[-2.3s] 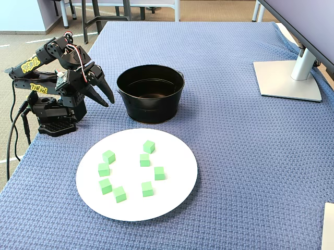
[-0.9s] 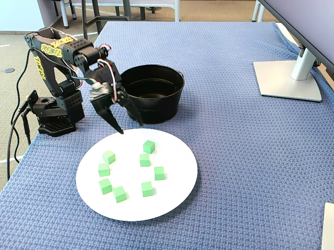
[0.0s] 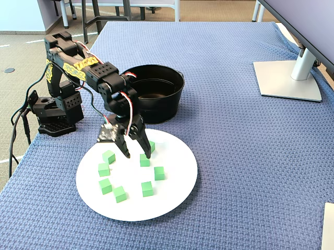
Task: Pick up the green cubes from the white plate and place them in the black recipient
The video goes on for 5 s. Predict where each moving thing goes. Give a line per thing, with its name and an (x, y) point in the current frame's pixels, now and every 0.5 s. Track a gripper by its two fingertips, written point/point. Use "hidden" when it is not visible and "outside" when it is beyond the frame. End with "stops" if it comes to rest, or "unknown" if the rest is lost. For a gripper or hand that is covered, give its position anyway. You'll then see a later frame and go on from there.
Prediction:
green cube: (145, 160) (146, 160) (145, 160) (141, 126) (147, 88) hidden hidden hidden hidden hidden hidden
gripper: (132, 161)/(143, 161) (143, 160)/(154, 159) (143, 161)/(147, 161) (136, 141)/(138, 141) (150, 71)/(152, 70) (153, 76)/(168, 68) (144, 127)/(151, 129) (150, 139)/(158, 143) (143, 136)/(151, 140) (140, 145)/(150, 148) (141, 148)/(149, 150)

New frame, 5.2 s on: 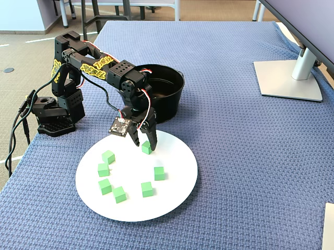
green cube: (147, 147) (143, 143) (144, 115) (148, 69) (136, 97) stops
green cube: (109, 157) (109, 157) (109, 157) (109, 157) (109, 157) (109, 157) (109, 157) (109, 157) (116, 131) (123, 105) (150, 73)
gripper: (141, 148)/(148, 150) (141, 149)/(143, 149) (138, 111)/(140, 112) (146, 72)/(148, 71) (145, 79)/(158, 71) (119, 129)/(133, 121) (102, 146)/(116, 138) (100, 164)/(113, 157) (103, 166)/(105, 165) (120, 107)/(123, 106) (149, 74)/(150, 73)

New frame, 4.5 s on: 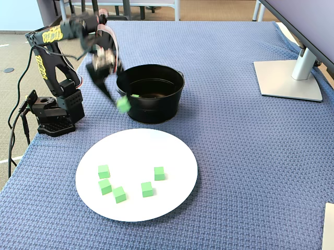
green cube: (123, 105) (150, 73) (146, 94) stops
green cube: (104, 171) (104, 171) (104, 171) (104, 171) (104, 171) (104, 171) (104, 171) (104, 171) (104, 171) (99, 173) (112, 143)
gripper: (120, 107)/(123, 106) (149, 74)/(150, 73) (145, 69)/(161, 57) (119, 143)/(140, 134) (103, 158)/(123, 148) (97, 174)/(119, 166) (90, 178)/(111, 174) (93, 183)/(108, 180) (91, 179)/(103, 176) (93, 175)/(101, 173) (99, 159)/(101, 159)

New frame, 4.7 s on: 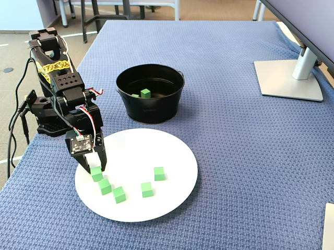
green cube: (97, 174) (122, 122) (147, 71) hidden hidden hidden hidden hidden hidden hidden hidden
gripper: (93, 175)/(96, 174) (107, 125)/(110, 125) (144, 71)/(146, 71) (142, 73)/(162, 63) (128, 127)/(145, 124) (133, 159)/(148, 161) (143, 158)/(158, 161) (147, 173)/(161, 174) (146, 176)/(158, 177) (149, 175)/(161, 176) (151, 174)/(162, 174)

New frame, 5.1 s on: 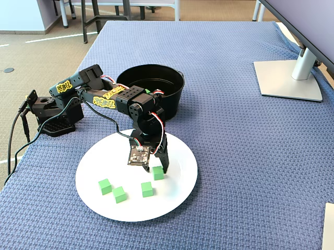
green cube: (158, 173) (154, 175) (151, 177) (151, 177) (145, 177) (136, 152) (145, 100) (154, 73) (154, 84) (154, 94) (154, 94)
gripper: (151, 174)/(158, 174) (152, 173)/(152, 173) (148, 170)/(161, 171) (141, 174)/(155, 176) (141, 178)/(144, 179) (136, 163)/(138, 164) (145, 88)/(147, 87) (153, 74)/(155, 73) (155, 91)/(175, 84) (123, 171)/(140, 175) (126, 185)/(141, 189)

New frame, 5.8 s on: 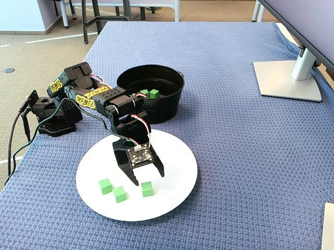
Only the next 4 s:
green cube: (147, 189) (146, 190) (144, 187) (142, 156) (152, 92) (155, 96) (157, 98) stops
gripper: (140, 188)/(156, 182) (142, 194)/(156, 189) (142, 198)/(145, 197) (134, 163)/(136, 163) (157, 86)/(159, 85) (157, 74)/(164, 71) (155, 80)/(172, 72) (117, 156)/(133, 155) (103, 191)/(121, 185)

